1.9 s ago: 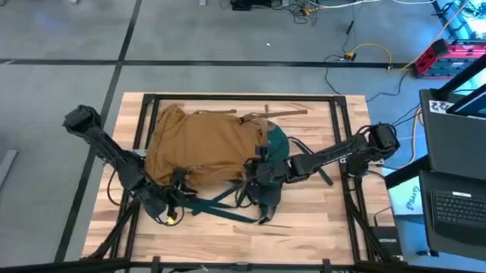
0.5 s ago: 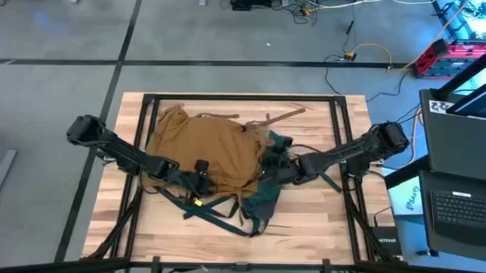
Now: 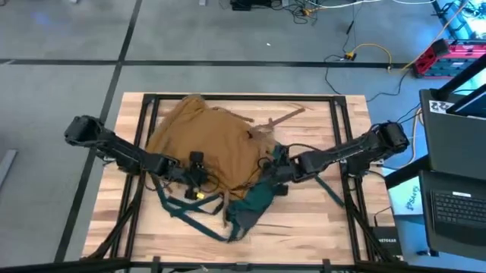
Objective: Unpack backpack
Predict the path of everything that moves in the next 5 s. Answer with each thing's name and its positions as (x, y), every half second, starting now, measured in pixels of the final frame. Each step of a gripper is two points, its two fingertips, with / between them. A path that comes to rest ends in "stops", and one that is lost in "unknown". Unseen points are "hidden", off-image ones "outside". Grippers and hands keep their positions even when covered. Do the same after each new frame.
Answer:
brown and teal backpack: (216, 162) (232, 154) (232, 154) (232, 153) (232, 152) (232, 146) (233, 149) (232, 149) (241, 145) (254, 145) (255, 146)
left gripper: (207, 175)/(208, 178) (210, 150)/(210, 153) (210, 168)/(208, 179) (212, 178)/(210, 187) (213, 189)/(213, 195) (208, 177)/(208, 181) (207, 179)/(207, 184) (210, 197)/(211, 201) (199, 182)/(200, 185) (184, 164)/(187, 166) (194, 173)/(201, 180)
right gripper: (260, 174)/(260, 178) (260, 187)/(260, 191) (260, 180)/(261, 185) (260, 180)/(260, 185) (259, 180)/(260, 184) (260, 178)/(261, 183) (266, 171)/(267, 176) (254, 175)/(256, 179) (253, 178)/(255, 182) (257, 187)/(259, 190) (268, 170)/(270, 176)

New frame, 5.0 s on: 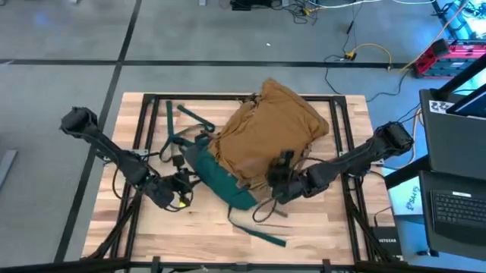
brown and teal backpack: (255, 146) (255, 146) (255, 146) (255, 146) (255, 146) (253, 147) (252, 149) (252, 149) (252, 149) (252, 149) (235, 153)
left gripper: (194, 173)/(201, 180) (204, 179)/(210, 187) (207, 179)/(213, 185) (200, 175)/(205, 180) (196, 173)/(200, 179) (200, 179)/(203, 184) (204, 185)/(206, 189) (214, 180)/(215, 183) (215, 180)/(216, 184) (215, 180)/(216, 184) (217, 181)/(217, 188)
right gripper: (268, 170)/(270, 176) (271, 159)/(274, 163) (269, 159)/(271, 163) (262, 160)/(264, 165) (259, 162)/(261, 168) (258, 164)/(259, 169) (256, 166)/(257, 171) (256, 171)/(257, 176) (267, 156)/(270, 162) (282, 146)/(283, 154) (268, 160)/(270, 165)

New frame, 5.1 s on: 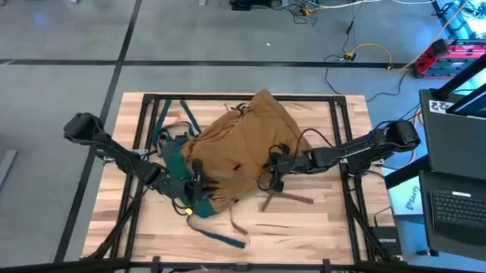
brown and teal backpack: (231, 155) (227, 156) (228, 155) (227, 155) (218, 158) (213, 160) (213, 160) (219, 155) (222, 152) (222, 151) (224, 148)
left gripper: (218, 181)/(217, 189) (211, 167)/(212, 173) (203, 156)/(204, 161) (201, 154)/(202, 159) (199, 152)/(201, 159) (199, 152)/(200, 160) (199, 154)/(200, 161) (201, 156)/(204, 160) (195, 145)/(199, 149) (191, 138)/(195, 141) (200, 149)/(203, 154)
right gripper: (264, 165)/(266, 168) (259, 172)/(261, 176) (268, 163)/(270, 168) (275, 160)/(278, 164) (272, 171)/(273, 176) (270, 177)/(271, 181) (270, 176)/(271, 181) (276, 165)/(277, 170) (272, 169)/(273, 173) (262, 176)/(265, 180) (262, 168)/(265, 171)

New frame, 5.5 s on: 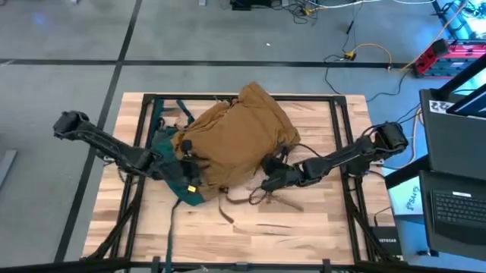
brown and teal backpack: (225, 145) (227, 150) (230, 160) (230, 164) (230, 165) (229, 165) (229, 166) (229, 166) (230, 167) (236, 170) (241, 172)
left gripper: (209, 159)/(210, 165) (194, 148)/(199, 152) (204, 166)/(208, 171) (203, 158)/(205, 165) (203, 158)/(205, 164) (204, 163)/(206, 168) (203, 163)/(204, 169) (196, 146)/(199, 151) (197, 155)/(198, 160) (203, 164)/(204, 168) (208, 167)/(209, 172)
right gripper: (263, 160)/(266, 164) (256, 165)/(259, 168) (256, 164)/(258, 168) (256, 179)/(258, 183) (260, 175)/(262, 179) (265, 161)/(267, 166) (265, 156)/(266, 161) (241, 163)/(243, 165) (227, 165)/(228, 168) (221, 165)/(223, 168) (215, 162)/(217, 166)

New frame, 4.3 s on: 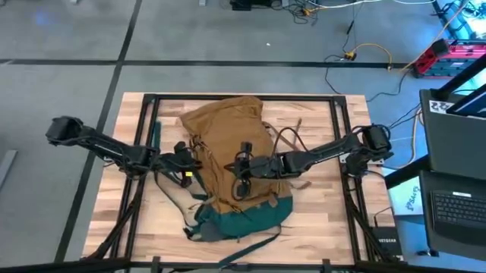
brown and teal backpack: (234, 170) (241, 171) (242, 172) (243, 172) stops
left gripper: (201, 162)/(202, 167) (207, 166)/(208, 171) (209, 168)/(210, 172) (210, 170)/(211, 173) (210, 170)/(211, 173) (210, 170)/(211, 173) (210, 171)/(211, 174) (210, 171)/(211, 174) (210, 172)/(211, 175) (214, 164)/(214, 169) (217, 154)/(217, 163)
right gripper: (224, 166)/(226, 169) (216, 163)/(218, 166) (213, 160)/(214, 166) (212, 159)/(213, 165) (213, 160)/(214, 166) (214, 162)/(214, 168) (214, 166)/(215, 170) (214, 169)/(216, 173) (213, 168)/(215, 172) (213, 172)/(215, 175) (213, 175)/(215, 178)

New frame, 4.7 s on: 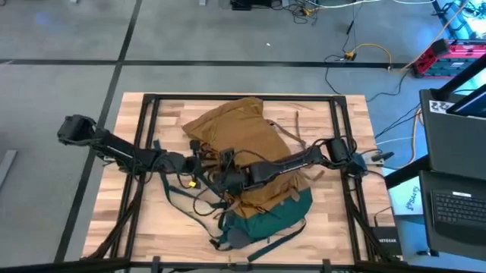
left gripper: (217, 158)/(217, 165) (218, 152)/(218, 161) (218, 146)/(218, 156) (215, 146)/(215, 154) (212, 146)/(212, 151) (212, 148)/(212, 152) (213, 155)/(213, 163) (224, 163)/(224, 176) (242, 167)/(240, 178) (242, 174)/(240, 182) (242, 180)/(241, 186)
right gripper: (213, 174)/(215, 177) (213, 175)/(215, 178) (213, 176)/(214, 179) (224, 189)/(225, 192) (235, 202)/(236, 206) (246, 209)/(247, 212) (252, 210)/(253, 213) (249, 209)/(250, 212) stops

